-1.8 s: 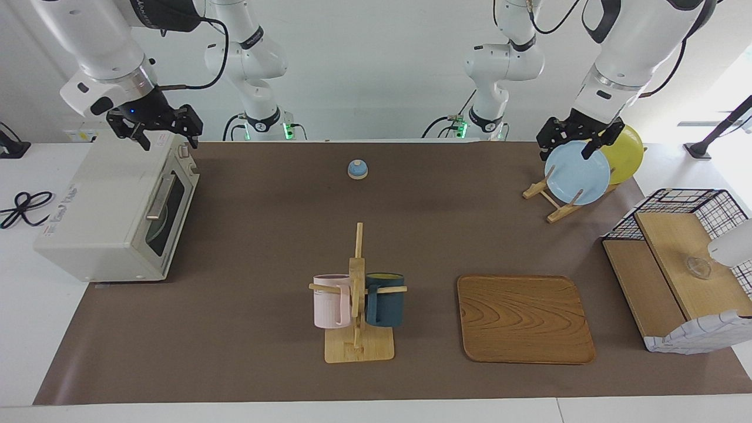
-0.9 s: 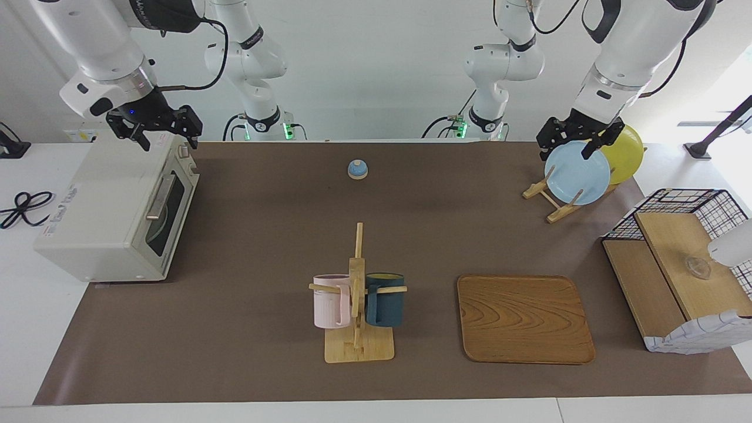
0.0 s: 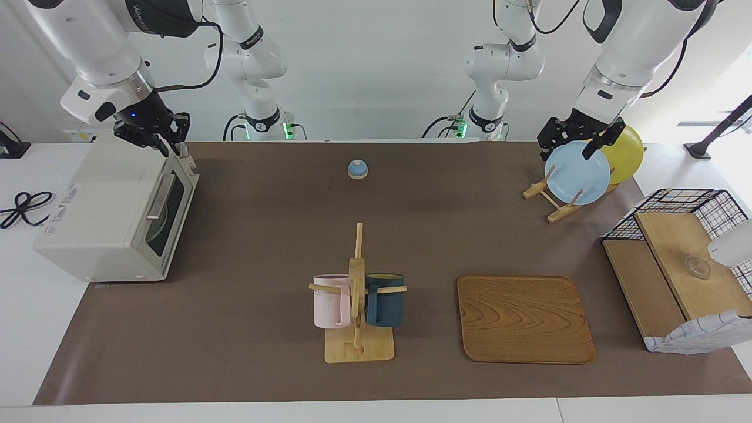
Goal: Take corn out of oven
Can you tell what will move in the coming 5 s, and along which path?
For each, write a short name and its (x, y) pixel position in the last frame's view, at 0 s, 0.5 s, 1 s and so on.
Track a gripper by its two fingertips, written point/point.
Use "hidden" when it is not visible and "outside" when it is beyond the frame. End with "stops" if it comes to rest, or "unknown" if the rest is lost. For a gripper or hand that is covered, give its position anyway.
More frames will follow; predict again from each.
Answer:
oven door with glass window: (168, 215) (168, 215) (168, 215) (168, 215) (168, 215) (168, 215) (169, 215) (174, 215) (180, 215) (187, 217) (193, 219)
robot's right gripper: (169, 162)/(170, 162) (175, 171)/(176, 171) (161, 177)/(162, 177) (159, 184)/(159, 184) (157, 188)/(158, 188) (159, 189)/(159, 189) (163, 190)/(163, 190) (174, 192)/(175, 192) (193, 197)/(193, 197) (210, 206)/(211, 206) (224, 220)/(224, 220)

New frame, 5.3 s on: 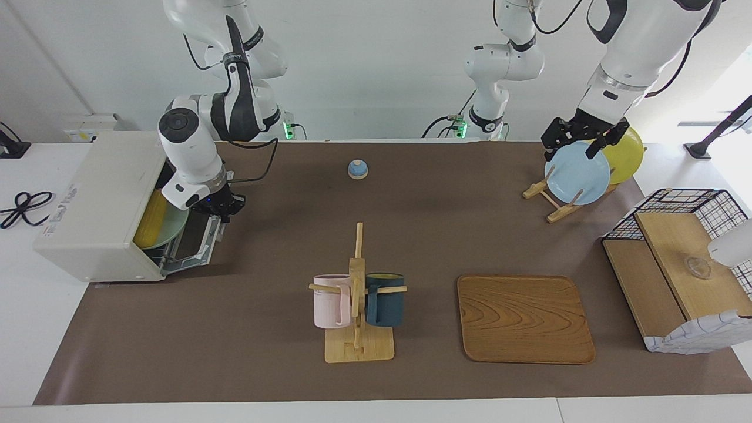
oven door with glass window: (196, 221) (205, 227) stops
pale green plate: (156, 221) (163, 222) (168, 222) (168, 222) (168, 222) (168, 222) (168, 222) (168, 222) (171, 222) (194, 217) (219, 210)
yellow corn cob: (152, 219) (160, 220) (163, 221) (163, 221) (163, 221) (163, 221) (163, 221) (163, 221) (168, 221) (192, 216) (217, 209)
robot's right gripper: (231, 225)/(231, 225) (237, 232)/(237, 232) (240, 236)/(240, 236) (250, 236)/(250, 236) (250, 227)/(250, 227) (202, 210)/(222, 210) (188, 219)/(208, 218) (189, 219)/(207, 219) (198, 218)/(199, 218) (214, 216)/(215, 216) (250, 203)/(251, 203)

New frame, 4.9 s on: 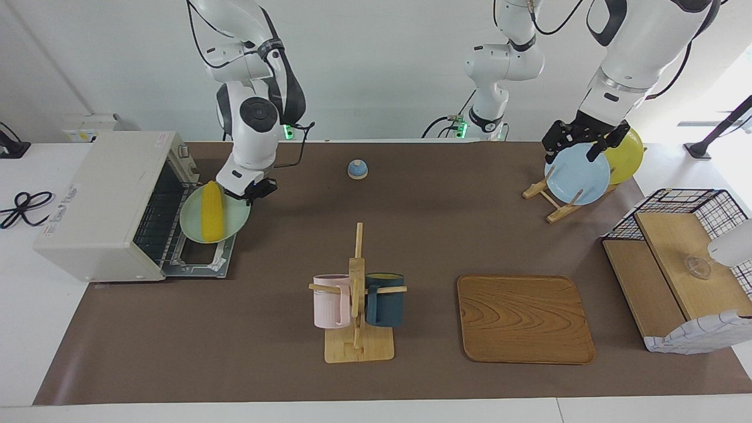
pale green plate: (214, 213) (257, 195) (301, 181) (337, 189) (362, 207) (364, 213) stops
yellow corn cob: (213, 211) (256, 193) (301, 179) (335, 187) (360, 205) (360, 212) stops
robot's left gripper: (551, 161)/(590, 158) (551, 161)/(589, 158) (551, 161)/(589, 158) (552, 161)/(591, 158) (553, 161)/(591, 159) (553, 162)/(591, 159) (554, 163)/(592, 160) (547, 163)/(586, 161) (506, 165)/(544, 165) (436, 178)/(471, 177) (380, 197)/(412, 198)
robot's right gripper: (245, 205)/(246, 205) (288, 190)/(289, 190) (335, 177)/(336, 177) (385, 190)/(386, 190) (393, 204)/(394, 204) (391, 212)/(392, 212) (393, 214)/(409, 215) (382, 197)/(401, 199) (303, 165)/(327, 167) (258, 171)/(270, 172) (264, 197)/(264, 197)

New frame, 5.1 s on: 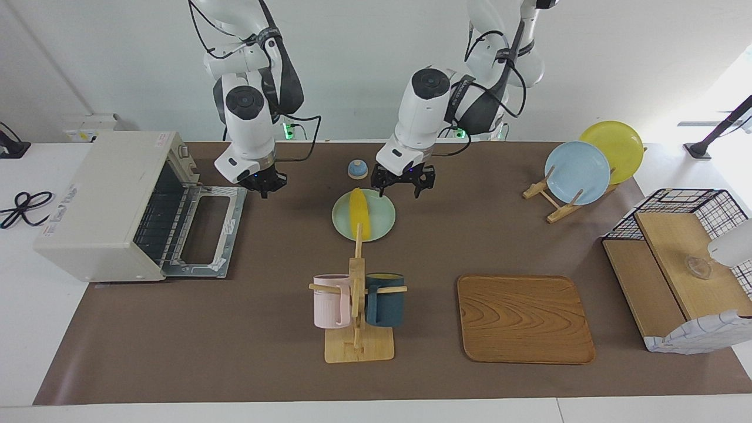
oven door with glass window: (208, 231) (208, 231) (208, 231) (202, 227) (182, 217) (170, 215) stops
yellow corn cob: (360, 215) (360, 215) (360, 215) (360, 215) (360, 215) (360, 215) (360, 215) (376, 213) (441, 225) (489, 266) (497, 295)
robot's left gripper: (370, 200)/(402, 201) (352, 212)/(382, 214) (346, 211)/(376, 213) (347, 215)/(377, 217) (346, 216)/(376, 218) (345, 217)/(372, 219) (350, 218)/(367, 219) (375, 215)/(393, 214) (444, 228)/(463, 226) (485, 271)/(505, 269) (493, 309)/(512, 308)
robot's right gripper: (260, 203)/(260, 203) (255, 210)/(255, 210) (245, 211)/(245, 211) (238, 204)/(238, 205) (198, 188)/(199, 188) (162, 179)/(163, 179) (165, 171)/(165, 171) (187, 163)/(187, 163) (215, 167)/(215, 167) (214, 169)/(214, 169) (205, 185)/(218, 184)

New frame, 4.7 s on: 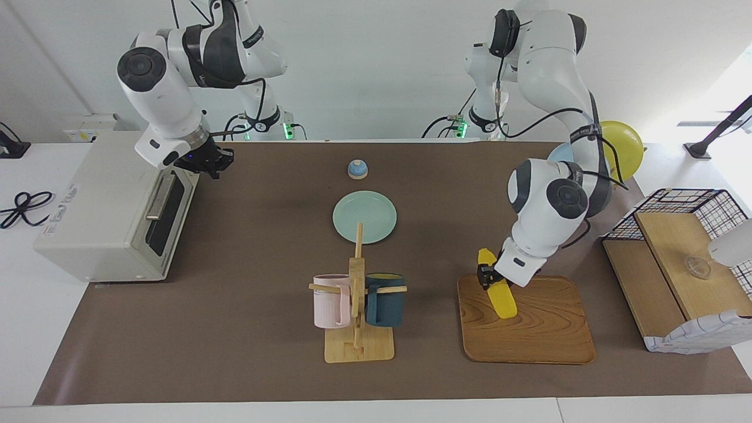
yellow corn cob: (497, 283) (498, 301) (498, 314) stops
robot's left gripper: (488, 290)/(507, 288) (490, 314)/(509, 313) (488, 318)/(507, 317) (485, 321)/(514, 320) (498, 310)/(533, 308) (527, 259)/(563, 255) (543, 195)/(581, 190) (538, 154)/(573, 150) stops
robot's right gripper: (215, 177)/(216, 176) (197, 183)/(220, 182) (181, 173)/(220, 172) (169, 172)/(208, 173) (152, 160)/(194, 161) stops

